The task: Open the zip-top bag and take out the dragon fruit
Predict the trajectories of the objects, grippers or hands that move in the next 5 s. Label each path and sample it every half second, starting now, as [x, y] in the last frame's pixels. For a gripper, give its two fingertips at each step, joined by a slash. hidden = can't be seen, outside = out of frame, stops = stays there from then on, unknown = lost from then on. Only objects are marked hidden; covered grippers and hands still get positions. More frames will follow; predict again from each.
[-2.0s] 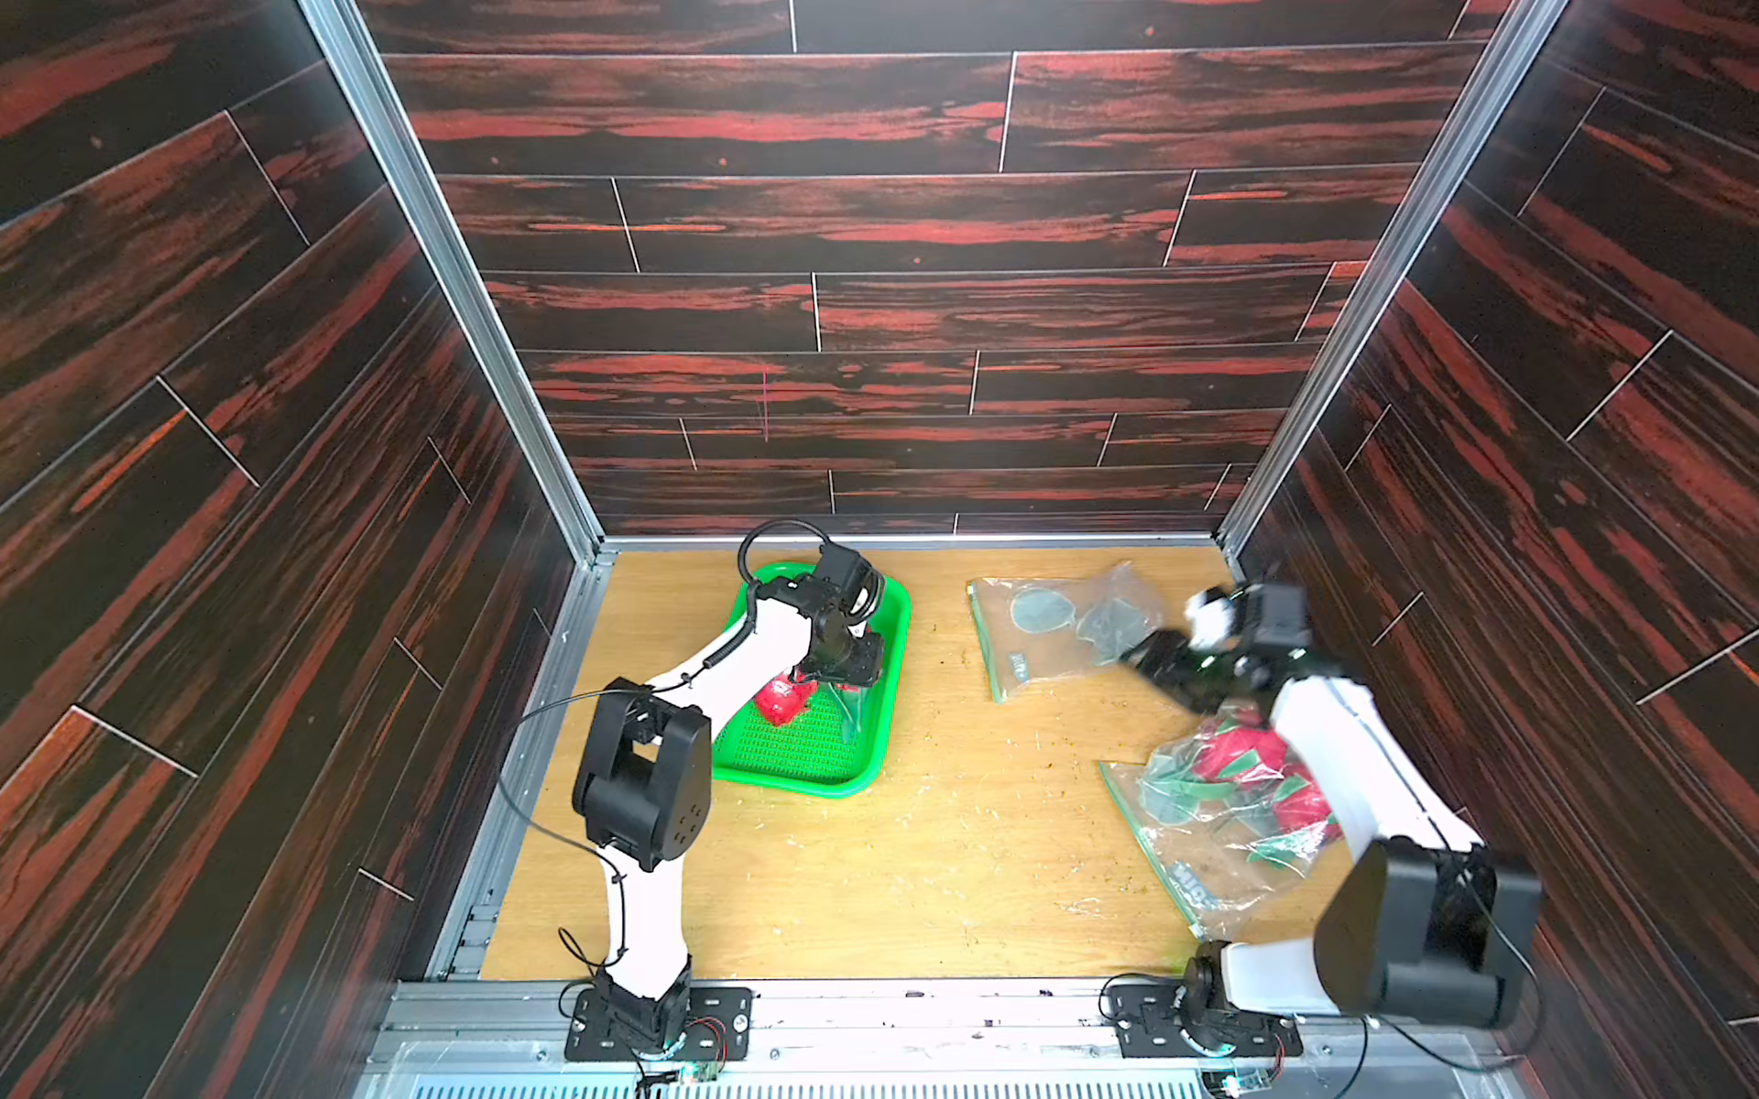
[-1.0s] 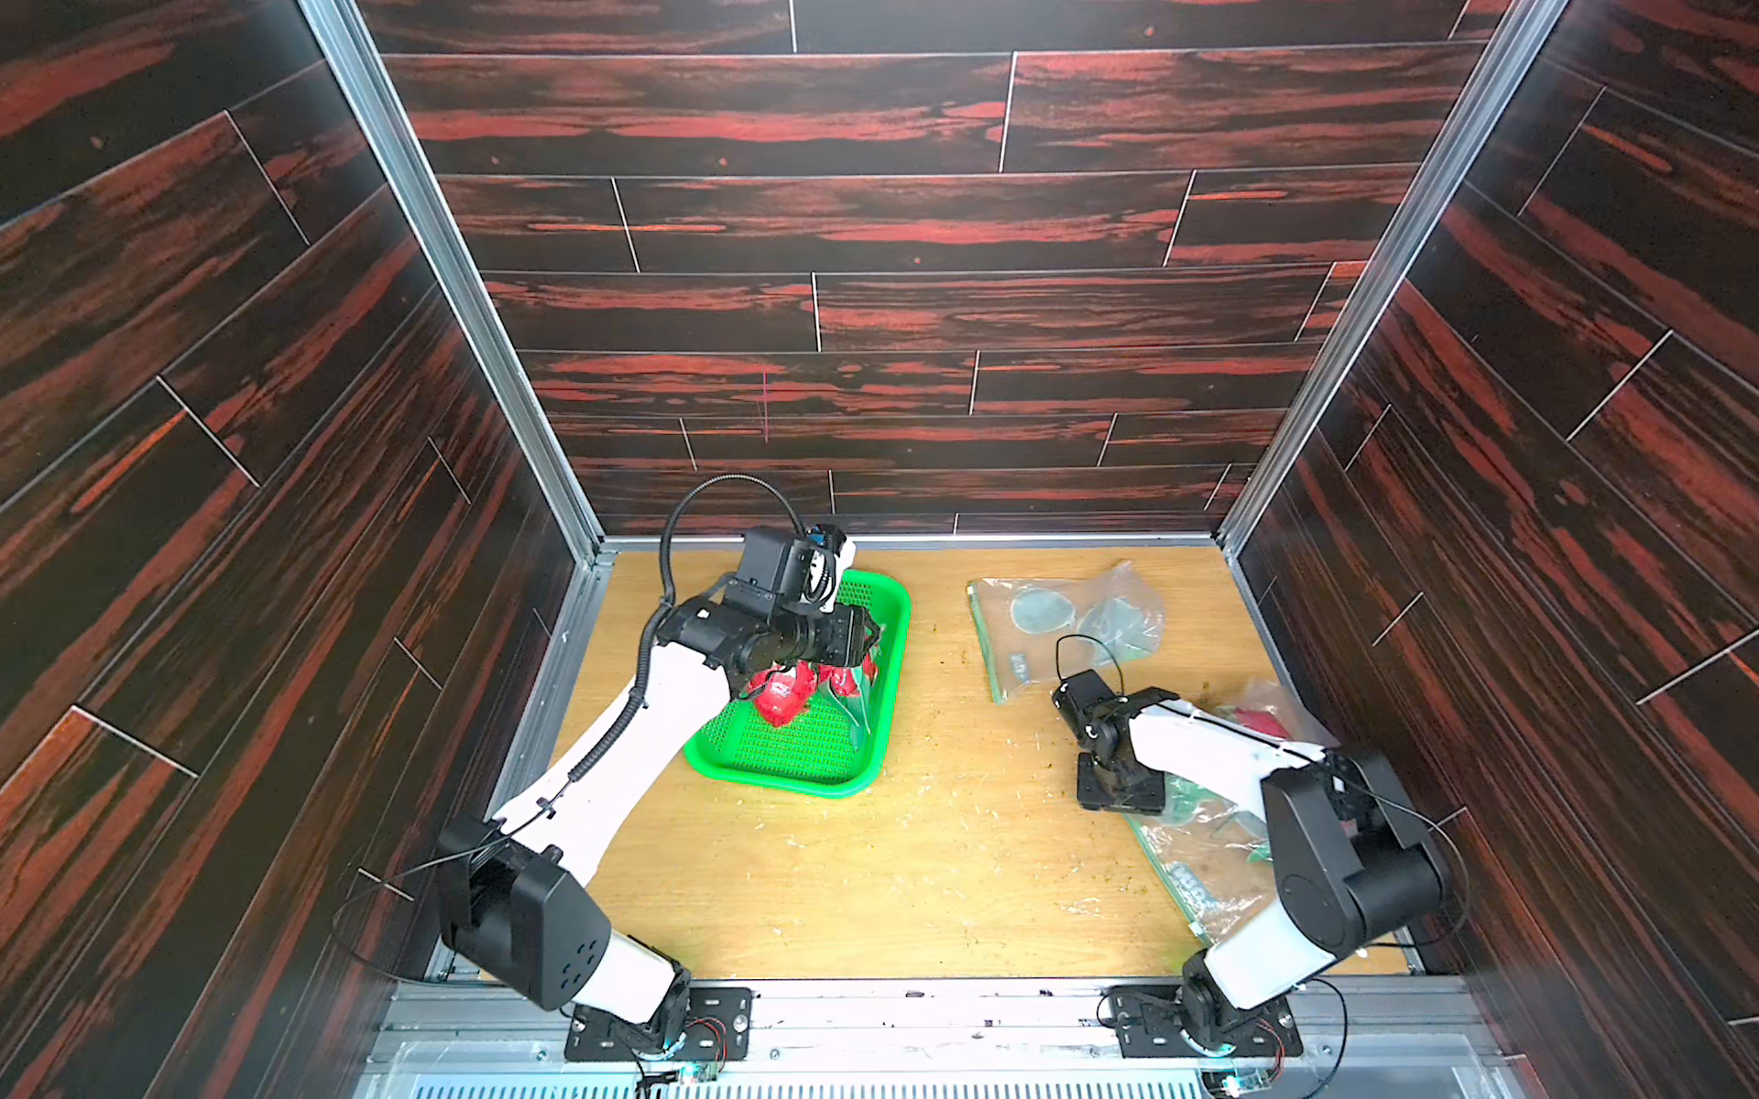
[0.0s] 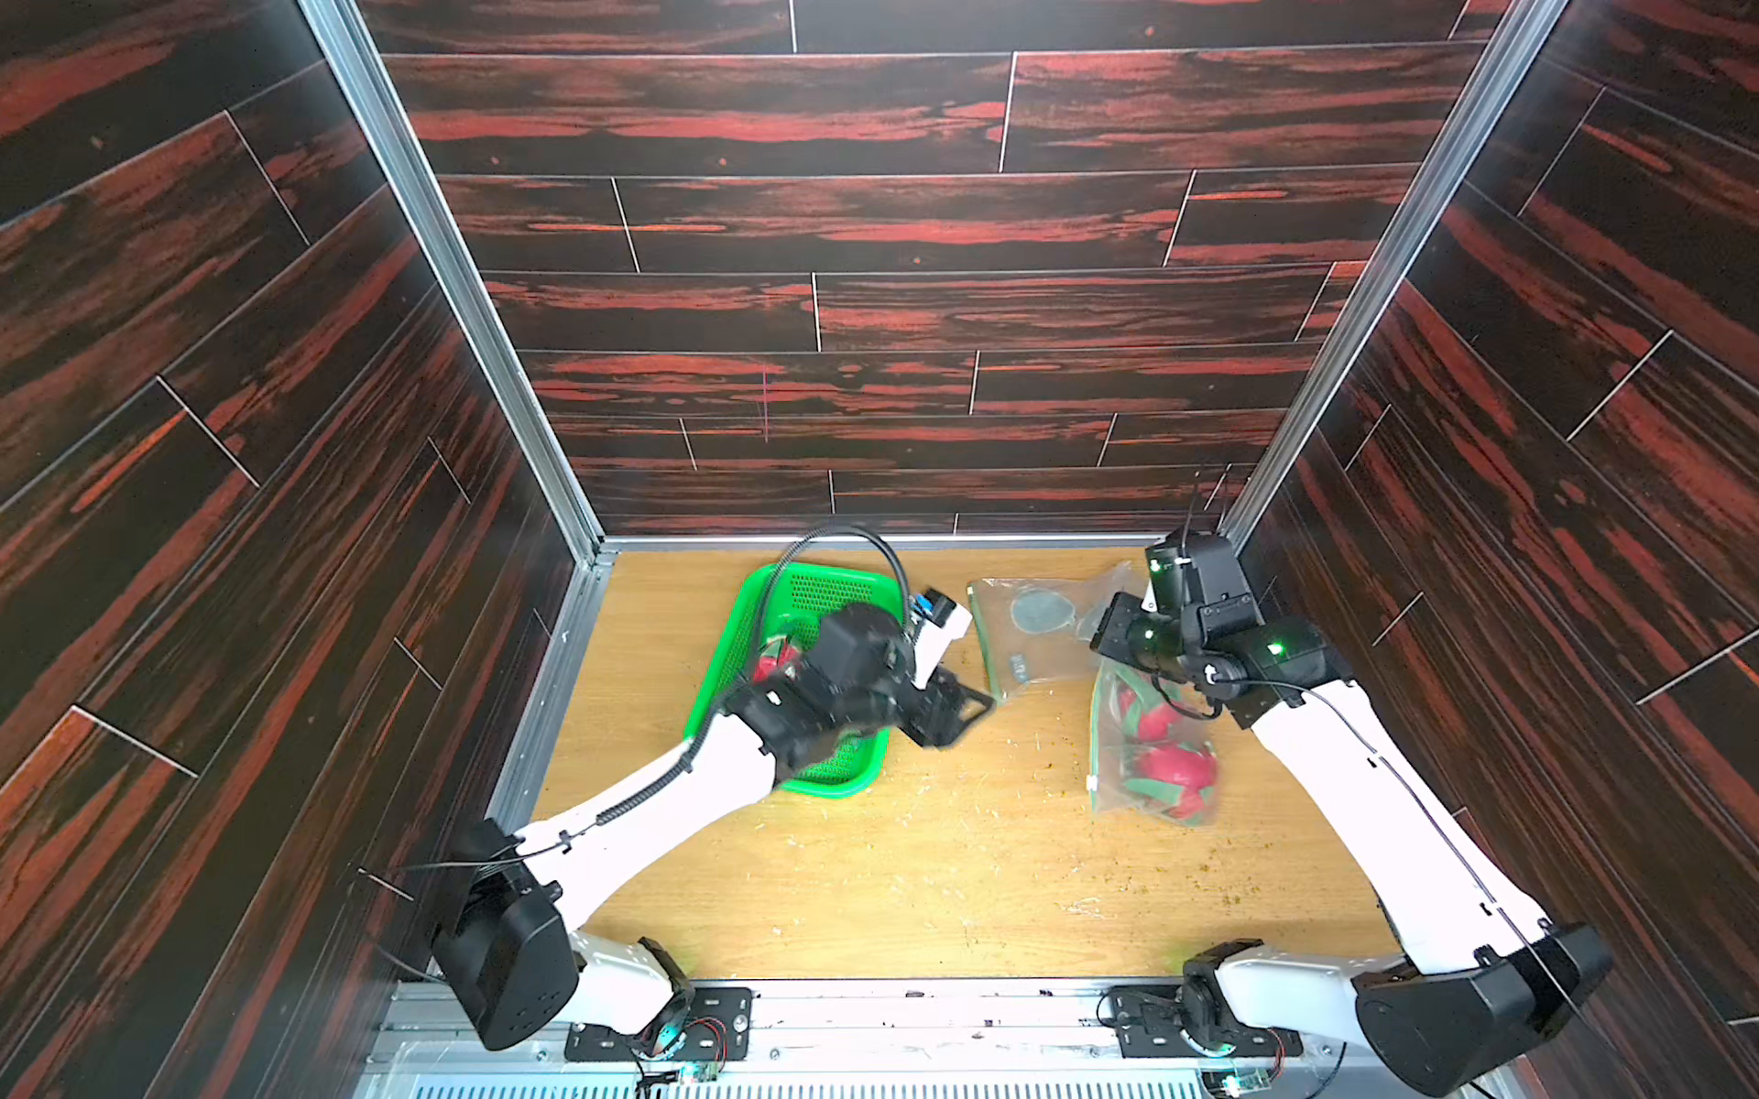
clear zip-top bag with green cartoon print: [1152, 736] [1132, 712] [1124, 703] [1116, 696] [1101, 681] [1070, 694] [1045, 705] [1038, 712] stops
red dragon fruit with green leaves: [1163, 747] [1138, 739] [1130, 734] [1122, 720] [1098, 695] [1066, 720] [1033, 740] [1009, 744] stops
left gripper: [954, 739]/[992, 701] [1047, 854]/[1094, 805] [1105, 849]/[1143, 786] [1090, 788]/[1098, 762] [1047, 727]/[1053, 717] [1020, 710]/[1024, 703] [996, 692]/[998, 687] [982, 676]/[985, 671] stops
right gripper: [1097, 646]/[1105, 651] [1099, 610]/[1105, 615] [1099, 602]/[1105, 607] [1121, 597]/[1127, 603] [1168, 600]/[1171, 610] [1125, 590]/[1115, 624] [1085, 580]/[1070, 637] [1053, 578]/[1053, 646] [1026, 609]/[1026, 650] [999, 641]/[999, 654] [996, 646]/[996, 654]

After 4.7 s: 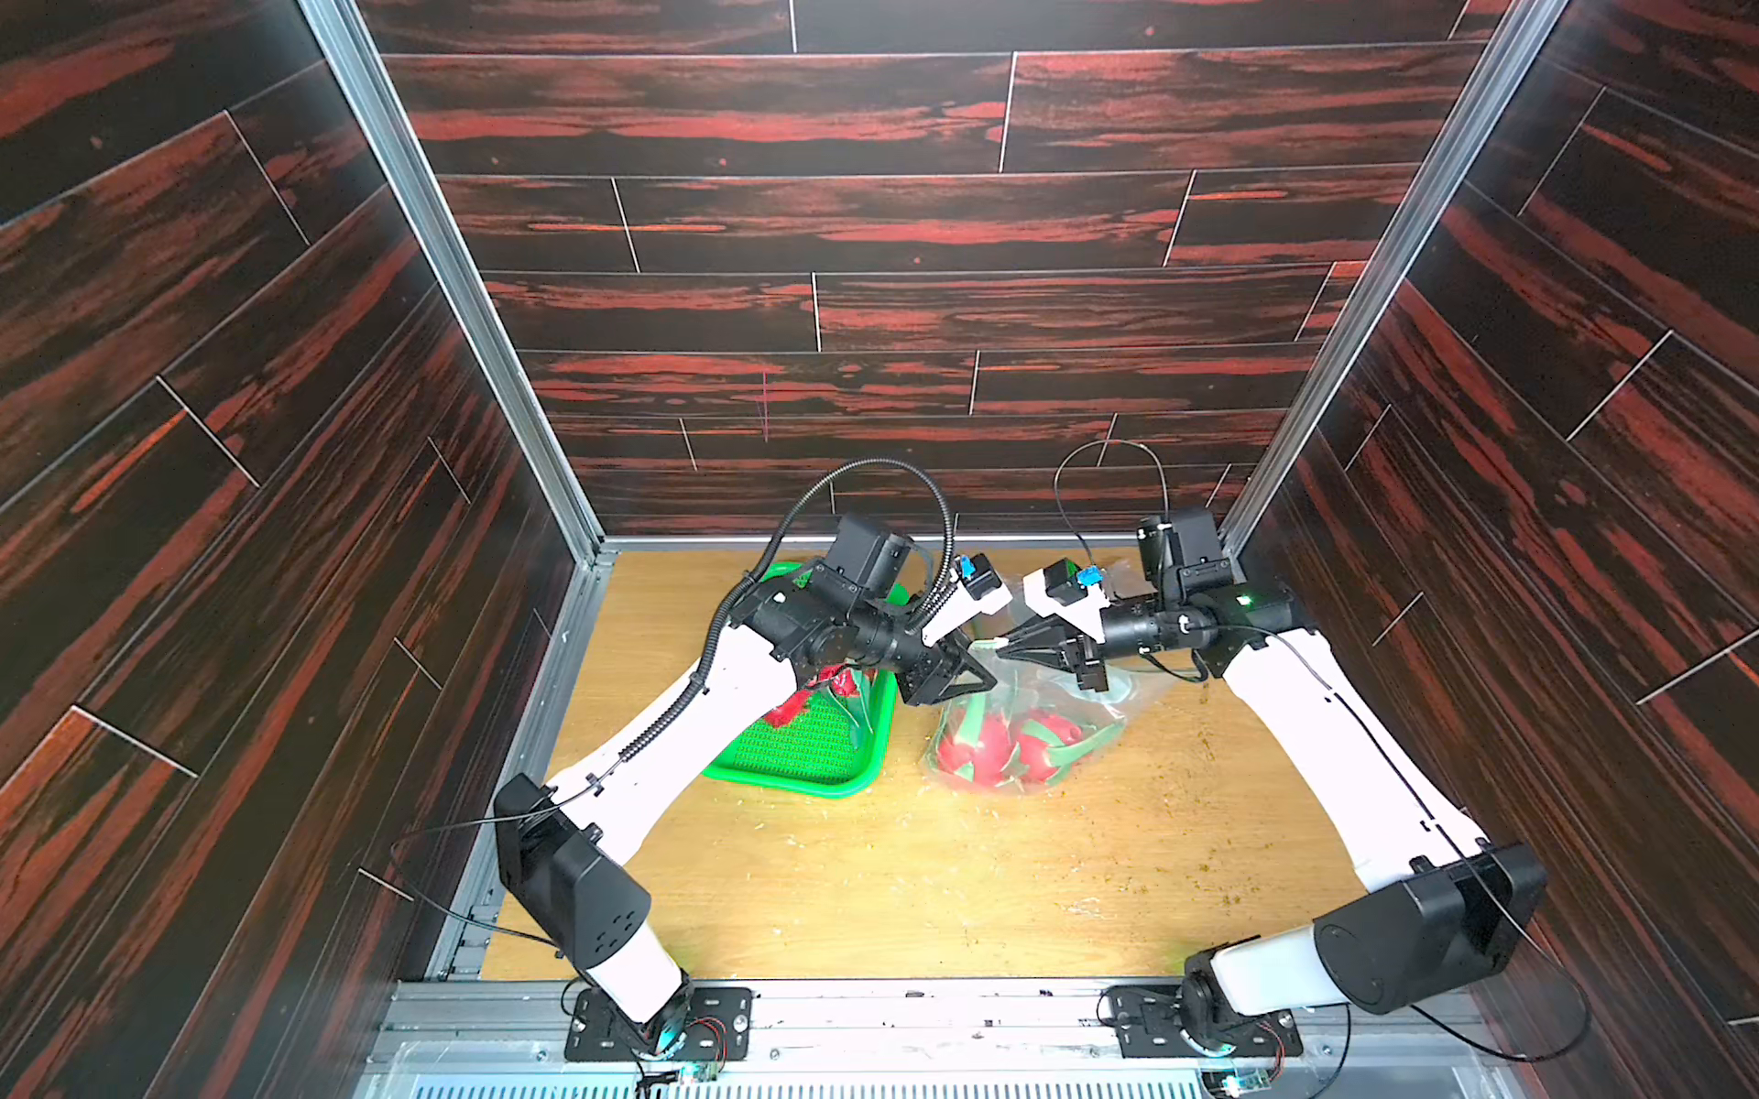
clear zip-top bag with green cartoon print: [1033, 714] [1035, 716] [1036, 717] [1034, 717] [1021, 709] [1008, 689] [1022, 677] [1053, 690] stops
left gripper: [992, 684]/[995, 679] [990, 676]/[991, 670] [989, 670]/[989, 665] [988, 669]/[988, 664] [976, 653]/[976, 648] [954, 629]/[954, 623] [954, 635]/[954, 630] [980, 670]/[980, 664] [991, 692]/[1001, 675] [987, 643]/[1014, 616] [1010, 642]/[1015, 633]
right gripper: [998, 646]/[998, 654] [994, 646]/[994, 654] [993, 642]/[993, 657] [995, 642]/[995, 660] [1036, 643]/[1036, 651] [1115, 630]/[1115, 638] [1148, 614]/[1148, 623] [1152, 596]/[1152, 605] [1119, 600]/[1119, 608] [1111, 602]/[1110, 613] [1119, 577]/[1109, 608]

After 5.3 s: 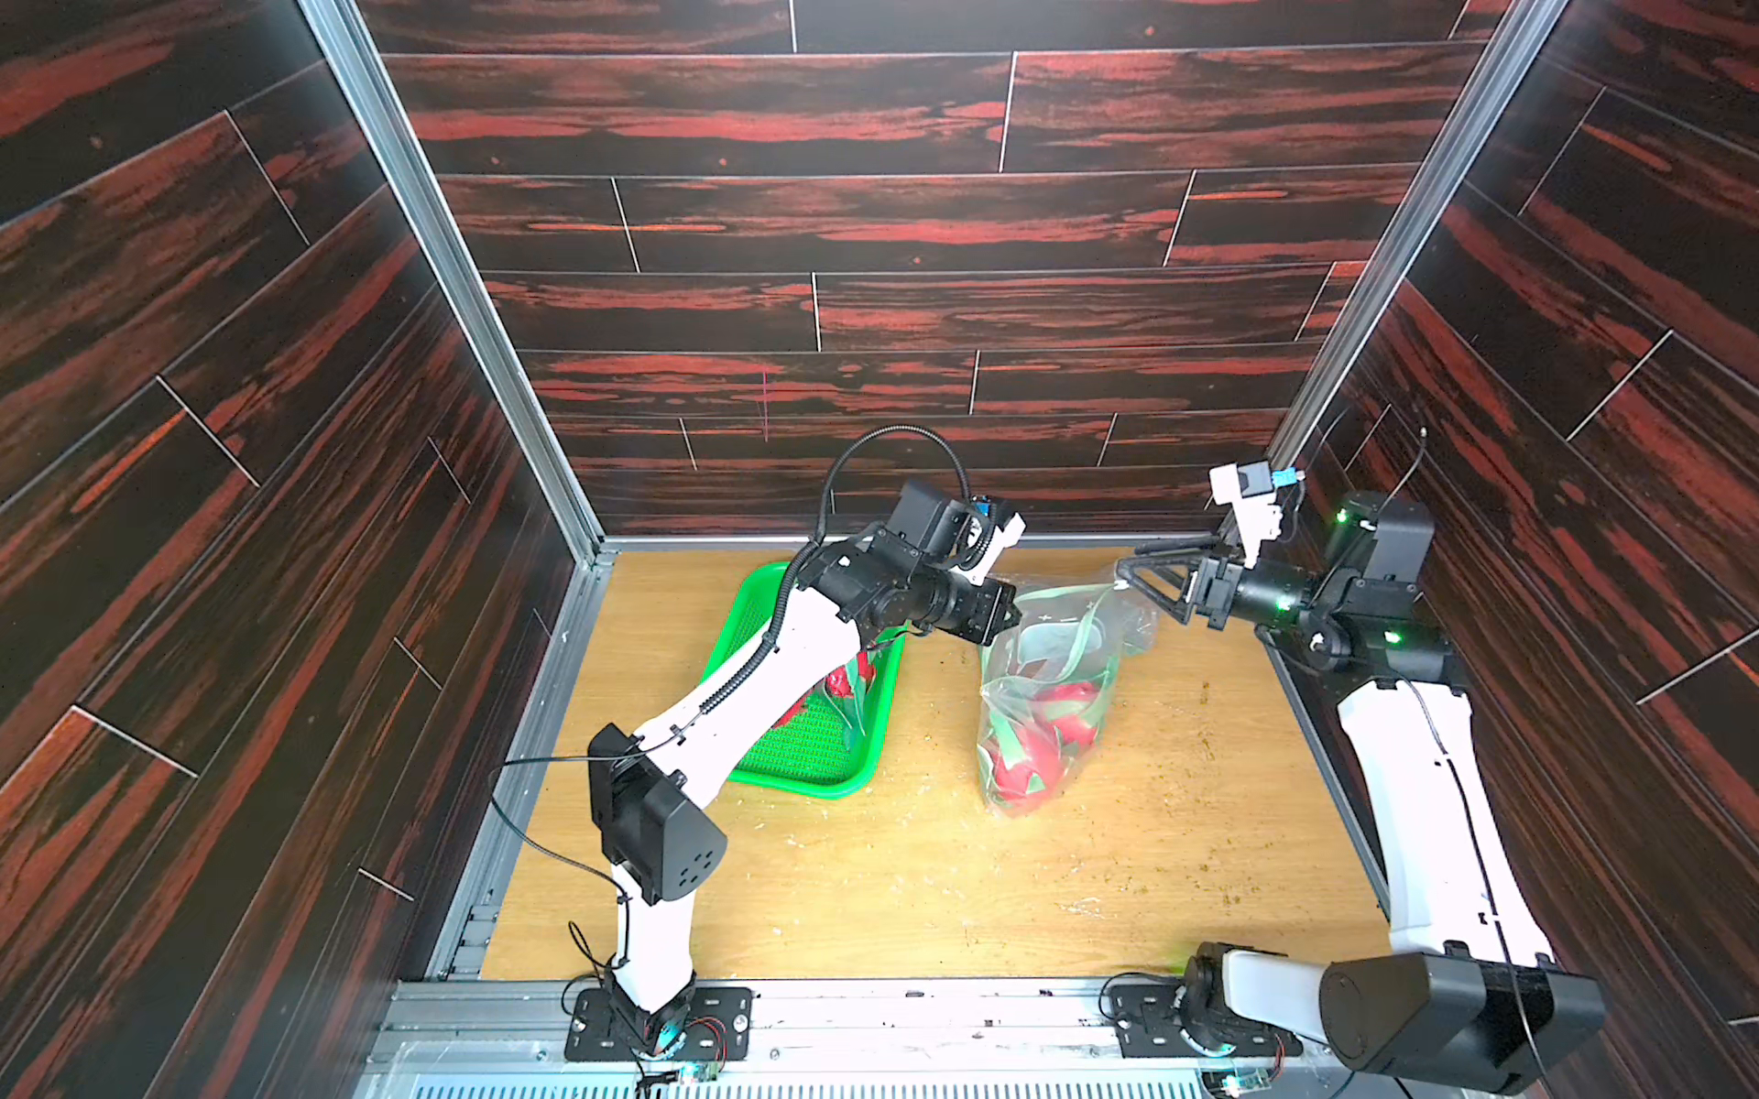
clear zip-top bag with green cartoon print: [1053, 687] [1050, 687] [1047, 687] [1044, 684] [1039, 689] [1022, 687] [1020, 687] [1022, 699] stops
left gripper: [1014, 621]/[1017, 613] [1028, 621]/[1031, 613] [1028, 618]/[1031, 610] [1017, 613]/[1020, 605] [976, 622]/[978, 612] [951, 626]/[959, 603] [979, 636]/[1002, 606] [1010, 668]/[1033, 641] [1026, 680]/[1050, 655] stops
right gripper: [1135, 552]/[1116, 571] [1113, 588]/[1127, 618] [1064, 648]/[1088, 679] [1087, 651]/[1095, 661] [1113, 641]/[1116, 650] [1068, 633]/[1071, 641] [1044, 627]/[1047, 635] [1042, 631]/[1044, 639] [1049, 634]/[1051, 643] stops

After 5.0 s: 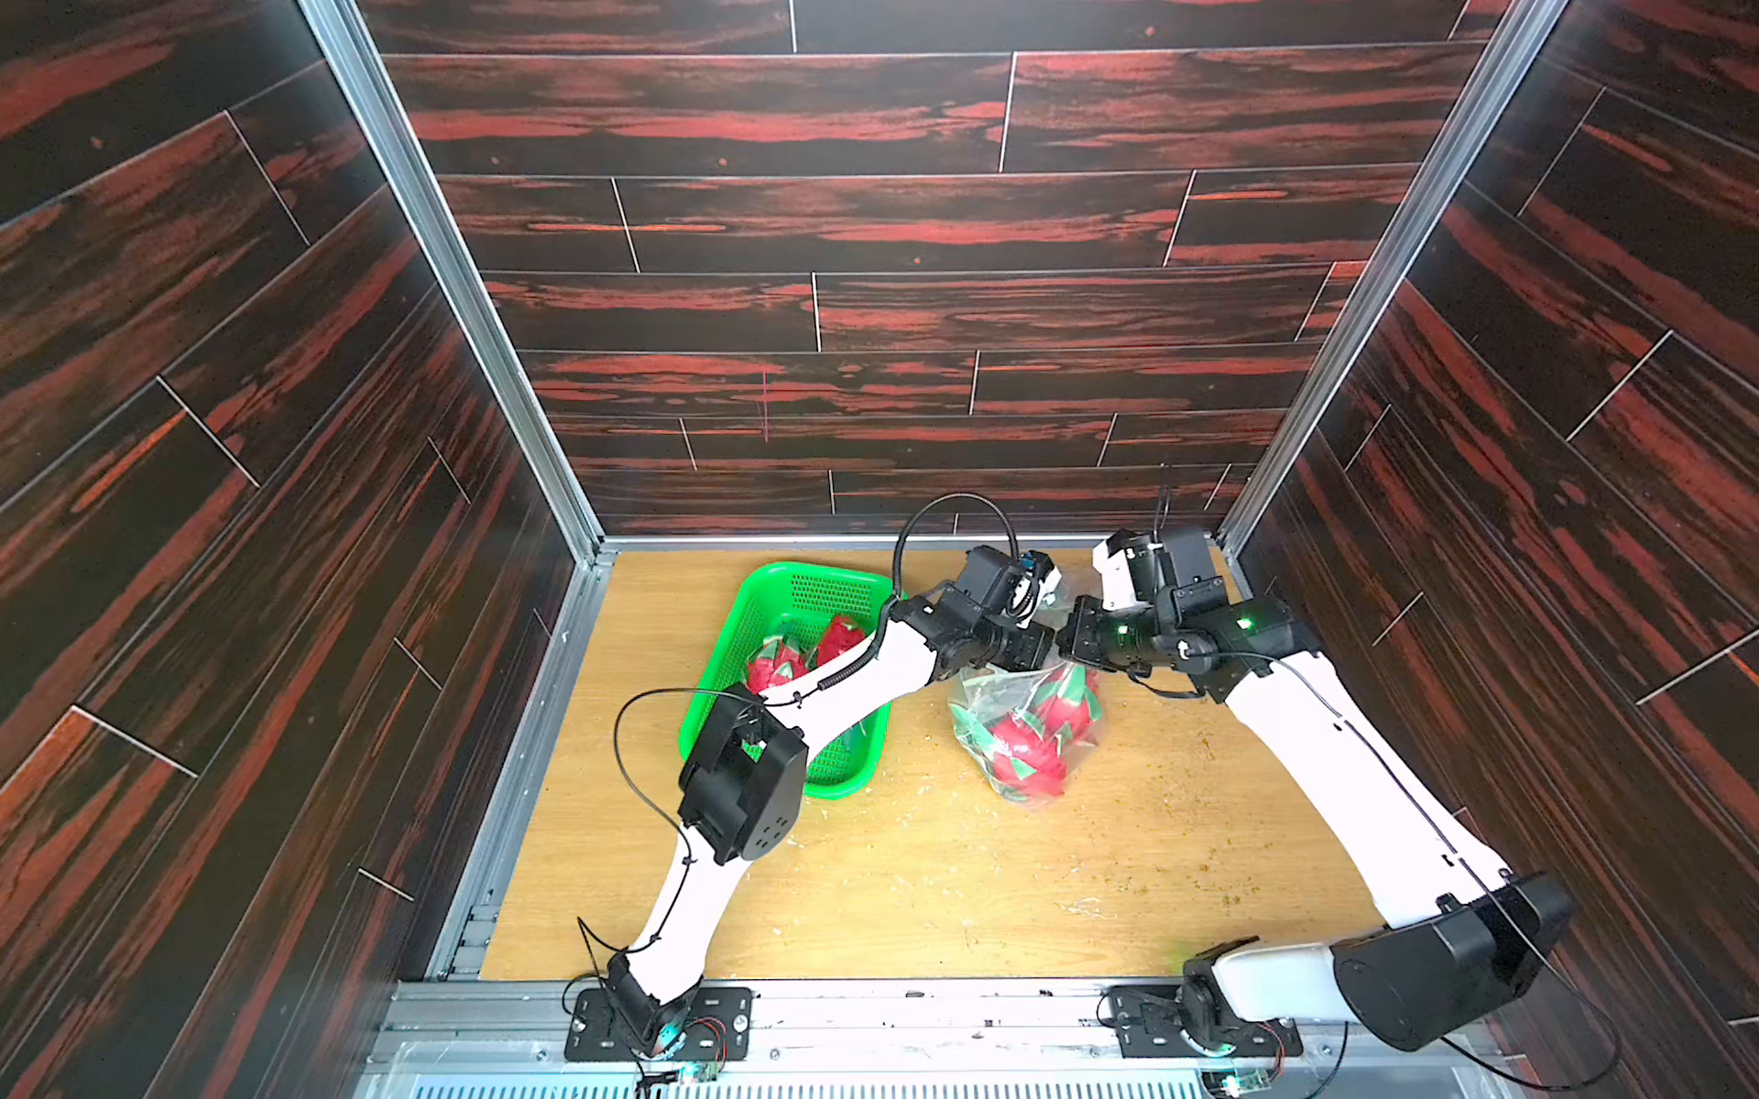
clear zip-top bag with green cartoon print: [1025, 709] [1013, 693] [1009, 684] [1016, 686] [1019, 686] [1018, 683] [1013, 678] [993, 660] [1002, 679] [1021, 686] [1040, 657]
red dragon fruit with green leaves: [1033, 736] [1018, 709] [1009, 692] [1010, 698] [1013, 696] [1018, 679] [1022, 660] [1020, 637] [1045, 659] [1064, 659] [1062, 613]
left gripper: [1039, 679]/[1055, 662] [1022, 663]/[1033, 650] [1005, 654]/[1013, 643] [997, 666]/[1006, 655] [995, 668]/[1003, 657] [997, 648]/[1003, 637] [1000, 625]/[1006, 614] [1014, 592]/[1020, 581] [1037, 612]/[1043, 602] [1050, 610]/[1056, 602] [1051, 560]/[1056, 552]
right gripper: [1055, 637]/[1058, 646] [1071, 636]/[1074, 644] [1085, 635]/[1088, 643] [1082, 630]/[1085, 638] [1075, 625]/[1078, 634] [1069, 623]/[1071, 631] [1065, 619]/[1067, 628] [1071, 612]/[1073, 624] [1069, 607]/[1081, 625] [1089, 584]/[1107, 609] [1113, 572]/[1132, 606]

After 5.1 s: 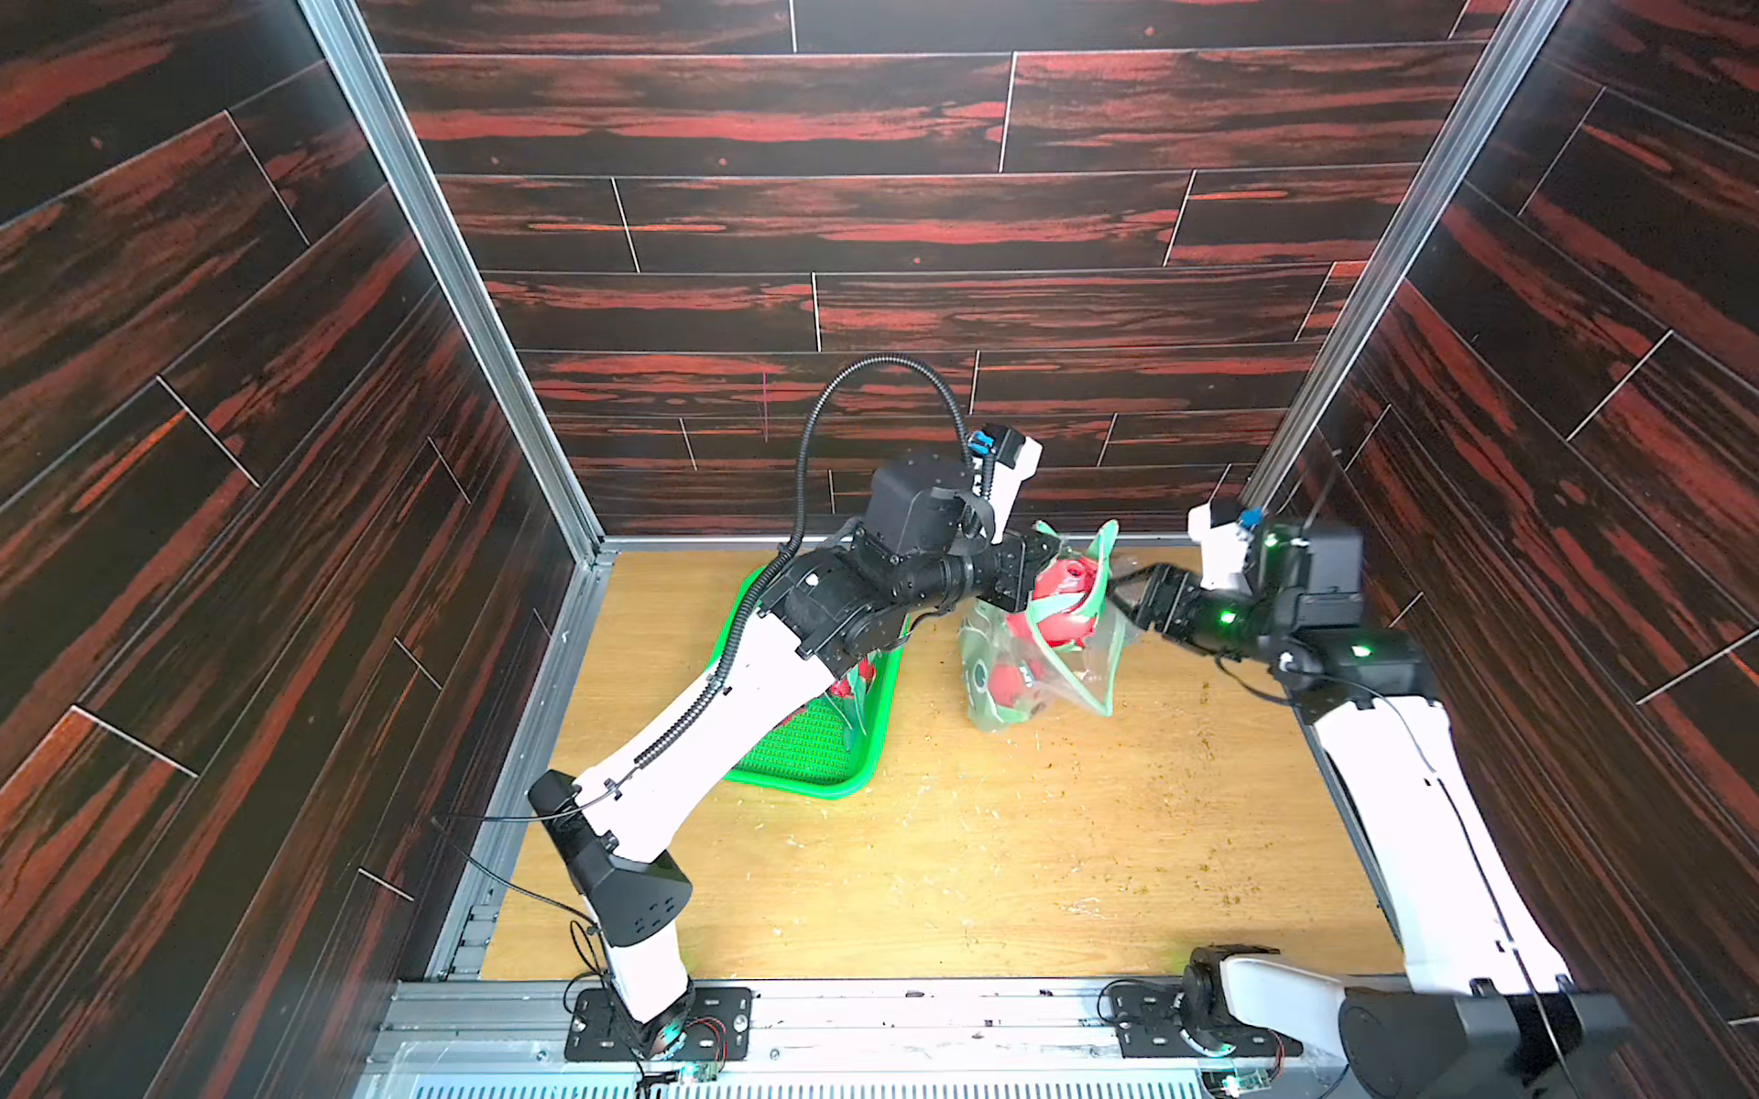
clear zip-top bag with green cartoon print: [1042, 648] [1023, 657] [1033, 720] [1042, 737] [1042, 740] [1041, 742] [1039, 743] [1039, 747] [1038, 745] [1037, 727] [1058, 751]
red dragon fruit with green leaves: [1061, 604] [1055, 613] [1072, 706] [1093, 727] [1089, 735] [1089, 744] [1083, 749] [1077, 753] [1080, 750] [1123, 729] [1153, 717]
left gripper: [1053, 552]/[1058, 544] [1050, 549]/[1055, 541] [1077, 648]/[1080, 640] [1099, 671]/[1102, 663] [1097, 677]/[1100, 669] [1098, 682]/[1100, 674] [1090, 685]/[1093, 676] [1082, 686]/[1084, 678] [1084, 686]/[1087, 678] [1135, 678]/[1138, 669] [1152, 648]/[1155, 640]
right gripper: [1108, 582]/[1130, 618] [1102, 604]/[1127, 640] [1127, 582]/[1163, 621] [1088, 590]/[1114, 630] [1075, 622]/[1093, 654] [1073, 625]/[1088, 652] [1068, 632]/[1078, 649] [1066, 640]/[1073, 652] [1068, 639]/[1073, 647] [1082, 607]/[1087, 615] [1077, 592]/[1086, 605]

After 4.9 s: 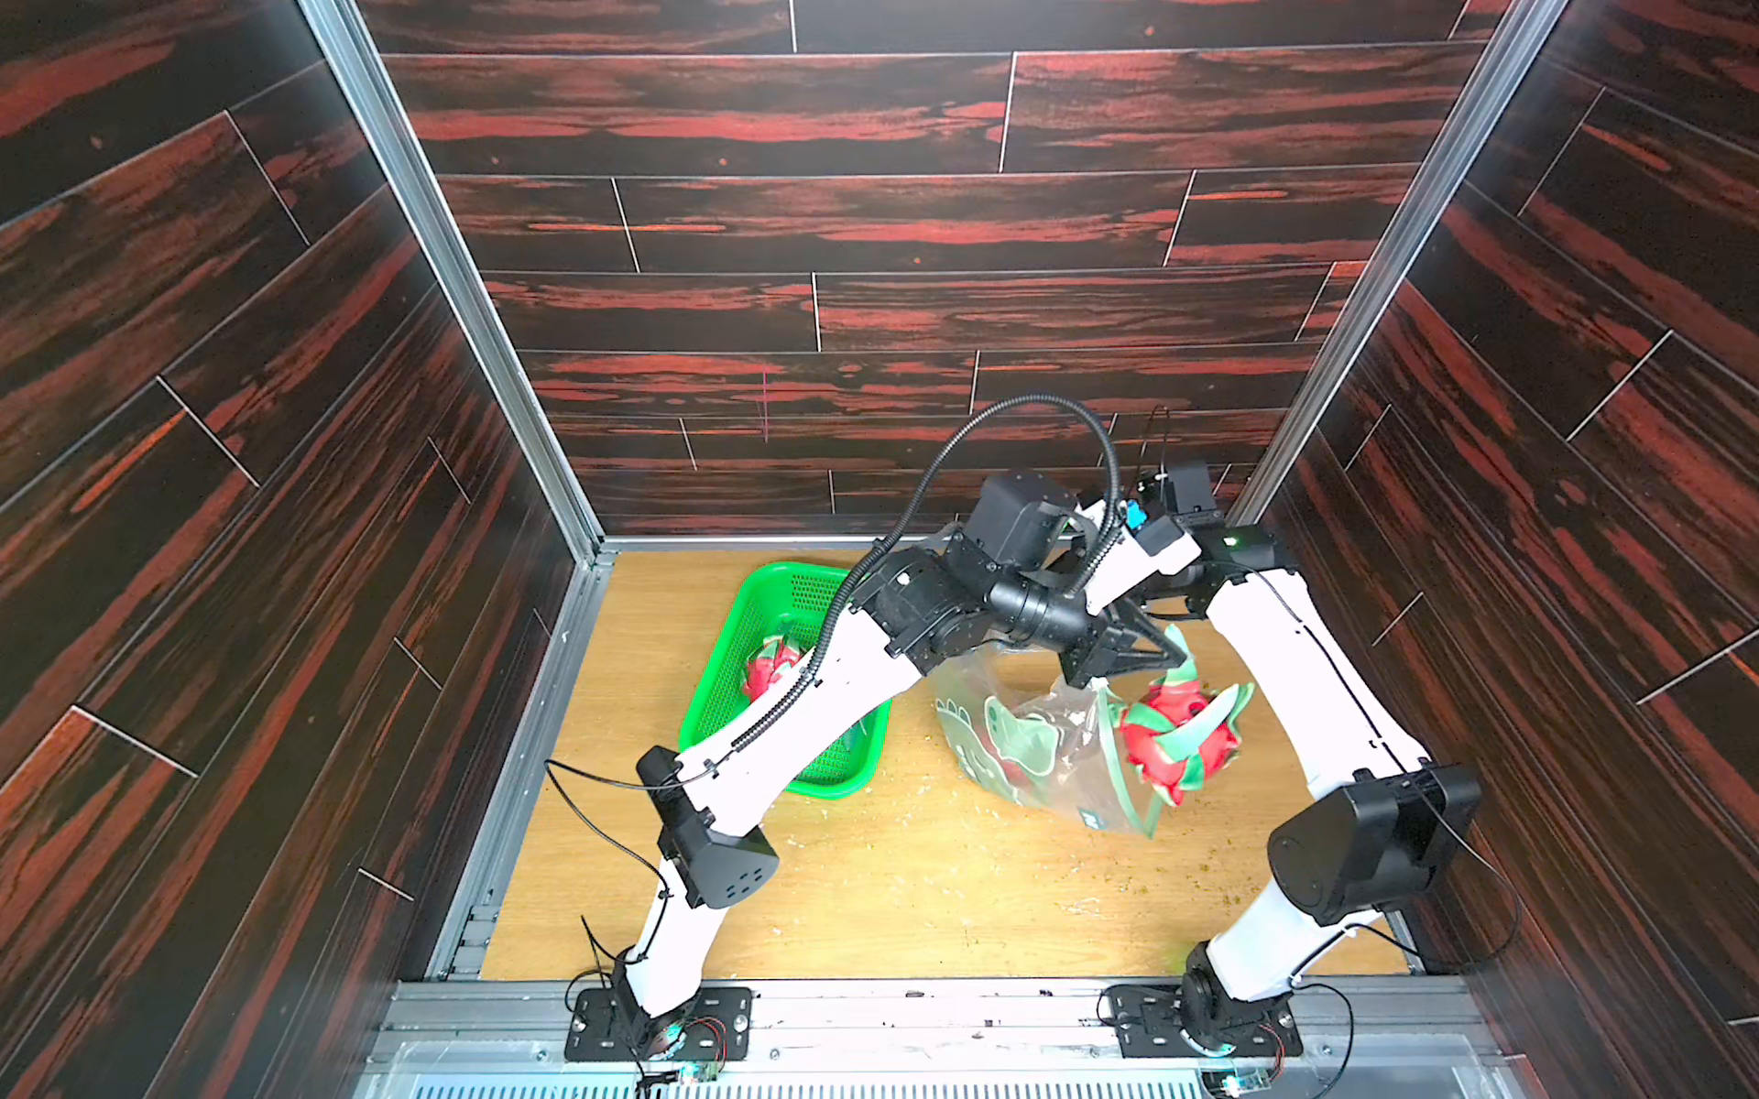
clear zip-top bag with green cartoon print: [1050, 745] [1089, 776] [1105, 788] stops
red dragon fruit with green leaves: [1176, 734] [1061, 653] [948, 648] [838, 694] [813, 717] [810, 730] stops
left gripper: [1179, 662]/[1182, 654] [1044, 593]/[1048, 583] [933, 602]/[939, 592] [838, 661]/[846, 653] [811, 686]/[829, 676] [809, 684]/[840, 665] [834, 659]/[861, 623] [858, 668]/[887, 631] [959, 723]/[996, 683] [1050, 786]/[1091, 745] [1113, 841]/[1152, 800]
right gripper: [1077, 593]/[1083, 604] [1074, 586]/[1101, 608] [1093, 611]/[1133, 644] [1128, 658]/[1176, 700] [1151, 699]/[1202, 745] [1170, 738]/[1221, 784] [1193, 771]/[1237, 811] [1151, 771]/[1185, 807] [1109, 686]/[1149, 724] [1121, 647]/[1165, 687] [1204, 679]/[1245, 723]

